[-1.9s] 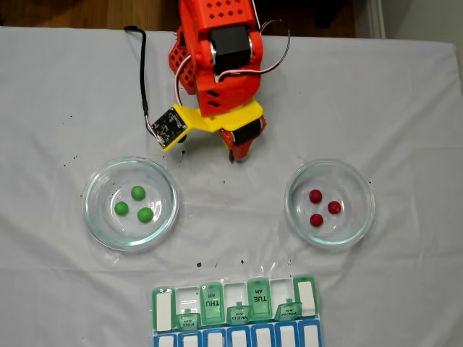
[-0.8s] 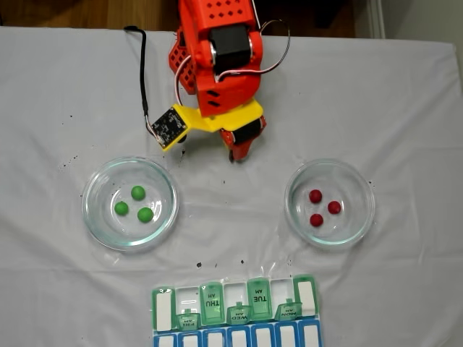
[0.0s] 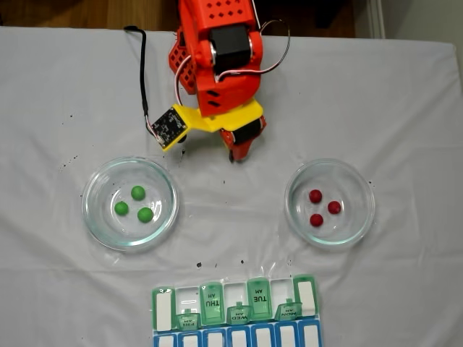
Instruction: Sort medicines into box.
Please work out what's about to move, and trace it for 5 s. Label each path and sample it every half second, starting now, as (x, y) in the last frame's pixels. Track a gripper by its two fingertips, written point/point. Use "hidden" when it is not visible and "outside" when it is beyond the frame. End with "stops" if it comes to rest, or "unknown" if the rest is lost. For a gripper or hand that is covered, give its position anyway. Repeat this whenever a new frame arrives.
gripper: (224, 144)/(224, 144) (232, 143)/(232, 143) (241, 154)/(241, 154) (274, 156)/(274, 156) (309, 164)/(309, 164) (309, 188)/(309, 188) (316, 196)/(317, 197) (328, 195)/(338, 196) (338, 197)/(355, 199) (335, 207)/(354, 210) (337, 207)/(349, 209)

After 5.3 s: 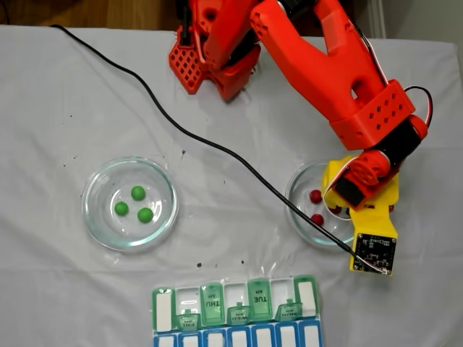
red round pill: (315, 196) (316, 196) (316, 196) (317, 196) (317, 196) (316, 195) (309, 194) (304, 192) (305, 192) hidden hidden
gripper: (339, 205)/(352, 206) (341, 208)/(355, 209) (341, 207)/(355, 209) (334, 203)/(346, 204) (338, 206)/(350, 208) (336, 206)/(349, 207) (332, 201)/(346, 203) (331, 198)/(339, 199) (325, 224)/(334, 226) (299, 256)/(306, 263) (265, 282)/(270, 290)

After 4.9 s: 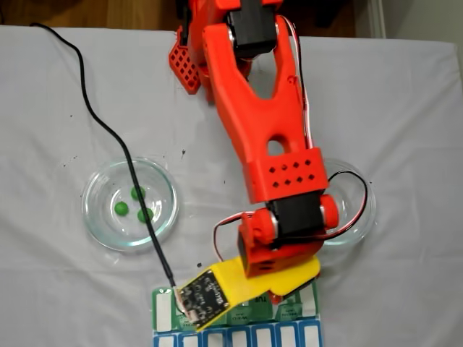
gripper: (268, 274)/(273, 282) (269, 274)/(274, 282) (287, 286)/(293, 294) (283, 288)/(290, 295) (282, 301)/(299, 320) (297, 238)/(299, 239) (320, 200)/(332, 203) (309, 186)/(328, 193) (304, 186)/(323, 194) (304, 191)/(323, 199) (303, 195)/(326, 205)

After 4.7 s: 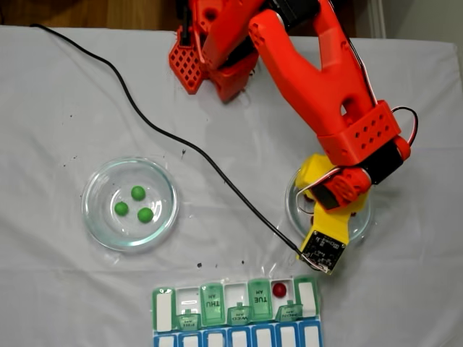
red round pill: (309, 194) hidden hidden hidden hidden hidden hidden hidden hidden hidden (237, 293)
gripper: (304, 192)/(325, 201) (304, 199)/(328, 209) (302, 193)/(323, 202) (303, 194)/(310, 197) (285, 237)/(292, 243) (225, 257)/(229, 266) (225, 266)/(229, 274) (227, 286)/(230, 294) (232, 282)/(240, 295) (237, 272)/(244, 282) (308, 227)/(308, 227)

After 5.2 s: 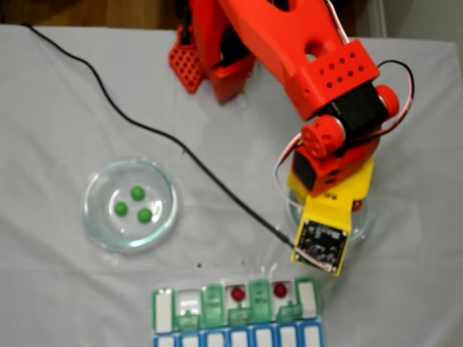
gripper: (313, 206)/(317, 206) (312, 208)/(330, 211) (315, 208)/(333, 210) (313, 213)/(333, 214) (309, 214)/(329, 215) (309, 221)/(327, 221) (306, 216)/(314, 216) (291, 220)/(298, 225) (225, 253)/(229, 261) (185, 273)/(188, 281) (180, 291)/(183, 299)

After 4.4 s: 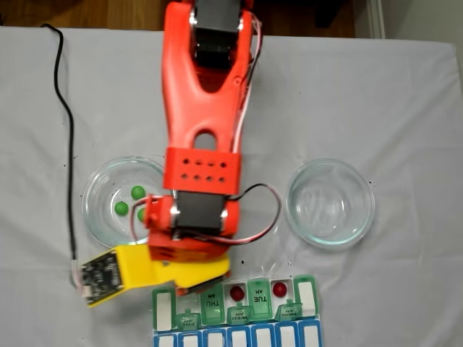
gripper: (195, 268)/(198, 276) (182, 284)/(184, 293) (179, 305)/(182, 314) (189, 300)/(192, 309) (189, 298)/(197, 321) (197, 274)/(197, 274) (204, 239)/(204, 239) (219, 168)/(219, 168) (214, 151)/(214, 151) (212, 150)/(212, 150) (207, 150)/(208, 152)

